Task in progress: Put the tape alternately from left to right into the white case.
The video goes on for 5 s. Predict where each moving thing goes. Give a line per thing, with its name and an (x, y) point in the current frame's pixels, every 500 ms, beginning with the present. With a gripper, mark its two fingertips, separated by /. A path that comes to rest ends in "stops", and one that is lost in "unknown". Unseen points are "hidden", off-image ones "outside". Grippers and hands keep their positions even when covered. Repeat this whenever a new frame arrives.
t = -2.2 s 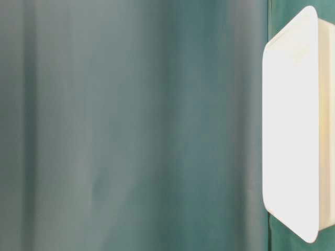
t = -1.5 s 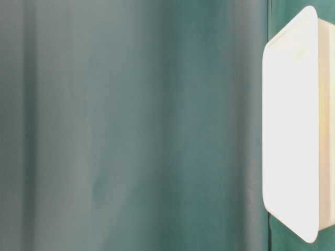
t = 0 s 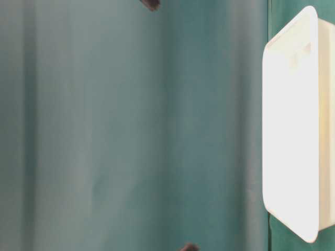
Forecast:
robot's left gripper: (190, 249)/outside (235, 222)/(246, 238) (250, 217)/(263, 231) (250, 217)/(263, 231) (250, 217)/(263, 231) (250, 217)/(263, 231) (253, 219)/(268, 234) (257, 223)/(272, 237) (259, 224)/(274, 239) stops
robot's right gripper: outside/(158, 10) (202, 8)/(197, 27) (234, 29)/(224, 44) (236, 30)/(226, 45) (261, 38)/(247, 51) (291, 57)/(270, 70) outside/(304, 93) outside outside outside outside

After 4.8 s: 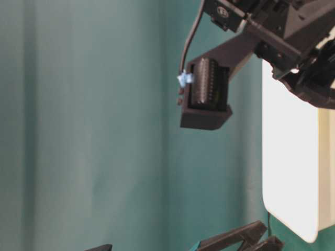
teal tape roll: hidden hidden hidden hidden hidden (276, 161) (260, 167) (257, 169) (271, 165) (285, 161) (290, 160)
robot's left gripper: (259, 224)/(274, 239) (261, 225)/(276, 240) (261, 226)/(276, 241) (261, 226)/(277, 241) (263, 228)/(279, 243) (263, 227)/(279, 243) (263, 228)/(279, 243) stops
robot's right gripper: outside outside outside outside (282, 170)/(272, 169) (240, 171)/(235, 167) (240, 176)/(235, 170) (240, 176)/(235, 171) (244, 177)/(235, 168) (245, 180)/(231, 166) (255, 174)/(240, 160)

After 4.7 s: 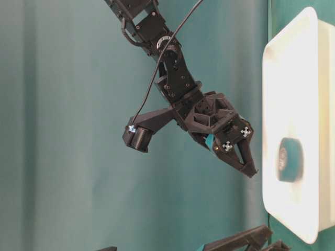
robot's left gripper: (264, 229)/(280, 244) (265, 229)/(281, 245) (265, 229)/(281, 245) (265, 229)/(281, 245) (267, 231)/(284, 248) (316, 214)/outside (331, 178)/outside (331, 132)/outside outside outside outside
robot's right gripper: (245, 181)/(231, 166) (252, 169)/(236, 157) (269, 148)/(247, 145) (302, 119)/(272, 127) (305, 118)/(274, 127) (309, 115)/(277, 125) (317, 109)/(283, 121) (314, 91)/(281, 106) (318, 80)/(284, 97) (317, 81)/(284, 98) (315, 83)/(282, 100)

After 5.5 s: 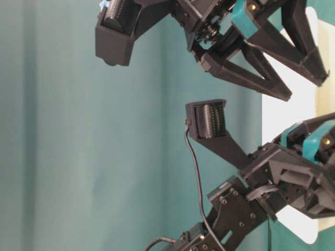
yellow tape roll: hidden hidden hidden (300, 135) (271, 128) (258, 120) (269, 118) (295, 108) stops
robot's left gripper: outside outside (321, 126)/(325, 127) (306, 130)/(309, 130) (263, 124)/(266, 124) (262, 112)/(265, 112) (257, 115)/(259, 115) (253, 122)/(281, 120) (251, 130)/(279, 130) (259, 151)/(291, 159) (285, 175)/(320, 190)
robot's right gripper: (314, 83)/(281, 100) (314, 83)/(281, 100) (315, 83)/(282, 100) (309, 82)/(276, 99) (310, 71)/(277, 91) (310, 71)/(277, 91) (310, 71)/(277, 91) (310, 71)/(277, 91) (309, 71)/(277, 92) (310, 71)/(277, 91) (312, 70)/(278, 90)

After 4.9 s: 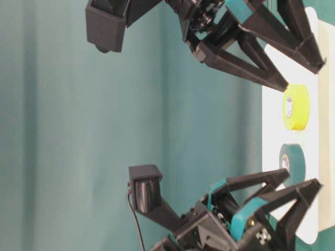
robot's left gripper: (279, 169)/(314, 182) (296, 188)/(332, 203) (298, 189)/(334, 206) (298, 190)/(334, 206) (298, 189)/(334, 205) (303, 193)/outside (305, 193)/outside (304, 192)/outside (306, 194)/outside (307, 194)/outside (309, 194)/outside
robot's right gripper: (312, 69)/(278, 90) (315, 66)/(281, 88) (318, 64)/(284, 86) outside/(310, 92) outside outside outside outside outside outside outside/(321, 103)

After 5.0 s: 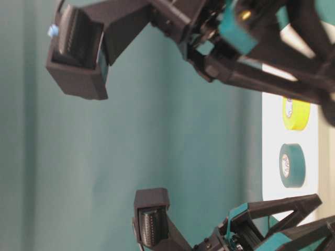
black tape roll: (334, 94) (286, 59) (269, 55) (284, 60) (298, 65) (307, 68) stops
robot's left gripper: (309, 194)/outside (311, 194)/outside (311, 195)/outside (312, 195)/outside (312, 195)/outside (312, 195)/outside (312, 195)/outside (312, 195)/outside outside outside outside
robot's right gripper: outside/(321, 103) (268, 70)/(262, 70) (258, 63)/(254, 60) (273, 66)/(269, 62) (275, 67)/(267, 61) (278, 68)/(265, 60) (274, 64)/(261, 59) (287, 47)/(270, 50) stops

